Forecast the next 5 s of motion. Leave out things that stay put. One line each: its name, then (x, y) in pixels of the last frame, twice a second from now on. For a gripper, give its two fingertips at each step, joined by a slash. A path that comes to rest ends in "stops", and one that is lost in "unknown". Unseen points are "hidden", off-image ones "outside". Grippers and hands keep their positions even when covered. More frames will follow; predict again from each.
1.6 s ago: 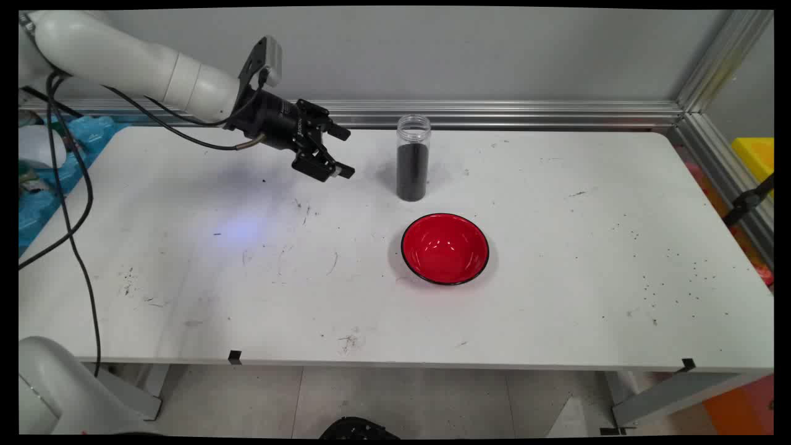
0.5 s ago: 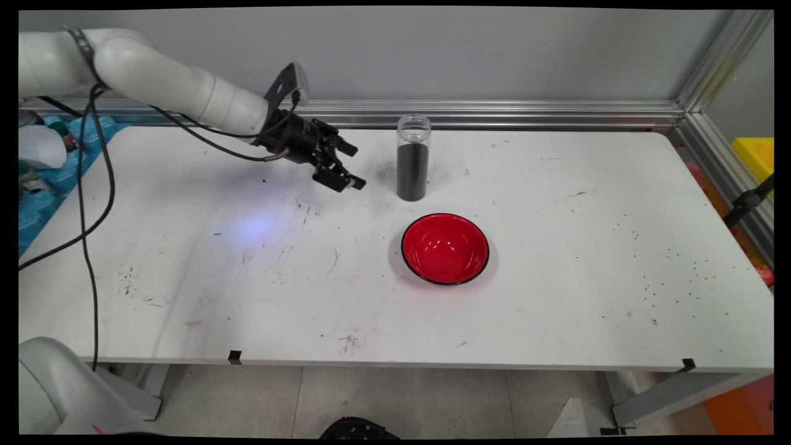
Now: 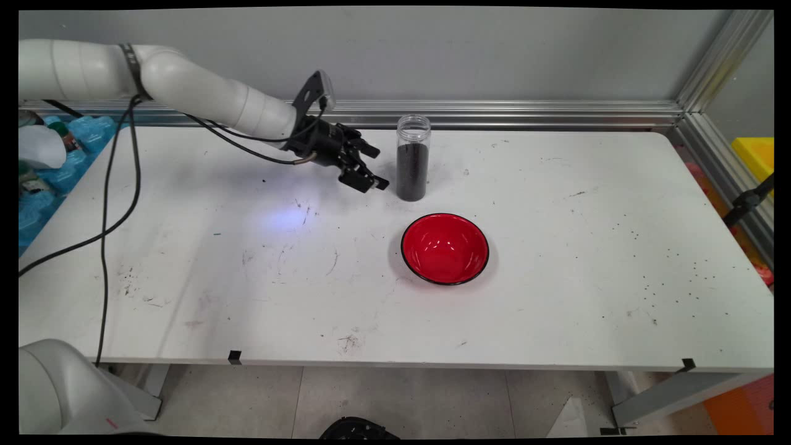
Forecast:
clear jar of dark seeds: (413, 159) (413, 159) (413, 159) (413, 159) (412, 158) (411, 152) (408, 131) (408, 121) (413, 137) (419, 154) (424, 169)
black robot gripper: (387, 185)/(378, 153) (397, 188)/(388, 157) (406, 191)/(399, 162) (412, 192)/(405, 166) (413, 190)/(407, 167) (412, 184)/(406, 162) (408, 166)/(404, 143) (407, 155)/(403, 131) (411, 165)/(409, 137) (415, 176)/(416, 143) (419, 184)/(423, 149)

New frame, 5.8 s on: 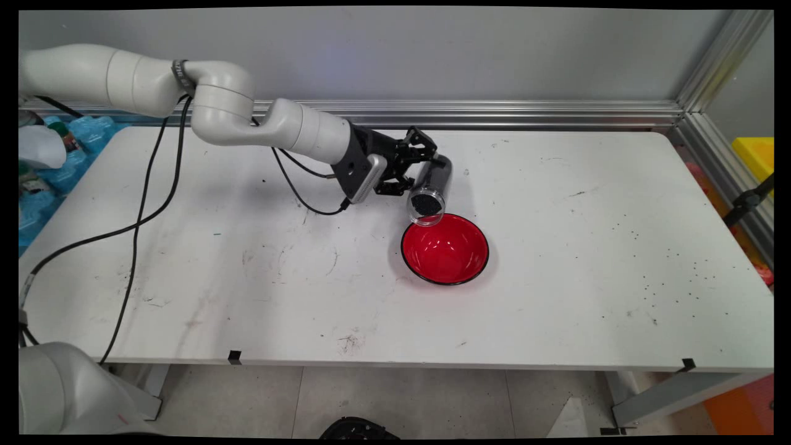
clear jar of dark seeds: (430, 190) (441, 186) (451, 183) (458, 180) (460, 179) (461, 177) (463, 175) (465, 174) (467, 175) (464, 180) (458, 183)
black robot gripper: (424, 188)/(442, 162) (436, 180)/(454, 157) (446, 173)/(466, 151) (455, 165)/(473, 147) (462, 159)/(476, 147) (466, 152)/(480, 145) (470, 150)/(483, 144) (473, 148)/(486, 143) (475, 148)/(488, 143) (467, 158)/(482, 146) (453, 173)/(470, 150)

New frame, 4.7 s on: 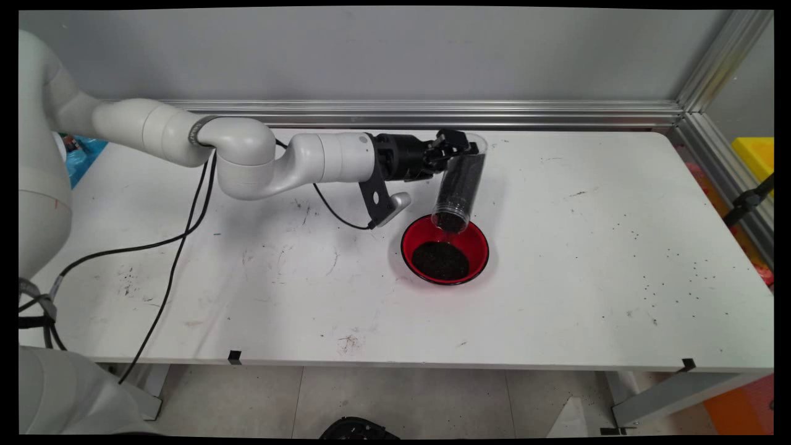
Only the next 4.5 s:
clear jar of dark seeds: (461, 183) (457, 175) (453, 158) (445, 145) (429, 141) (421, 141) (423, 146) (427, 151) (429, 155) (430, 159)
black robot gripper: (461, 166)/(477, 148) (449, 172)/(464, 148) (442, 171)/(451, 142) (433, 171)/(435, 139) (421, 170)/(420, 143) (417, 172)/(413, 148) (423, 179)/(416, 156) (428, 184)/(420, 161) (432, 187)/(423, 165) (433, 192)/(424, 169)

